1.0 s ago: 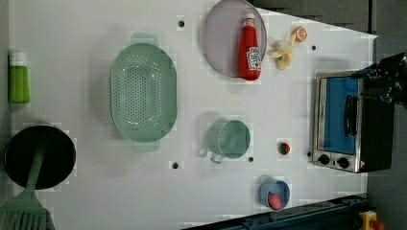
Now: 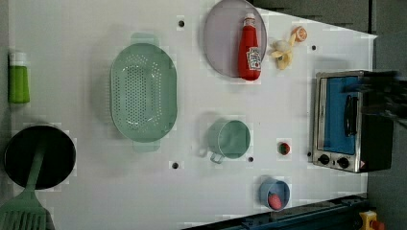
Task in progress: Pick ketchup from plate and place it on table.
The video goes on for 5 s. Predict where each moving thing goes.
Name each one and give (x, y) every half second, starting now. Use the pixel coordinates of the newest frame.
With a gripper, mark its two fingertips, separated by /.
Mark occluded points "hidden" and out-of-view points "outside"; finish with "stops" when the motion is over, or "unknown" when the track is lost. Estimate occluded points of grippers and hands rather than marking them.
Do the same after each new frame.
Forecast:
red ketchup bottle: (249, 49) (249, 49) (249, 49) (249, 49) (248, 46) (247, 43) (250, 40) (266, 45) (306, 53) (347, 60) (318, 91)
black robot gripper: (342, 90)/(362, 109) (277, 96)/(299, 104) (260, 79)/(281, 84) (252, 62)/(274, 66) (243, 61)/(264, 64) (236, 62)/(256, 64) (238, 58)/(257, 60) (252, 62)/(272, 64) (291, 68)/(310, 72) (329, 74)/(349, 79) (301, 102)/(322, 106)

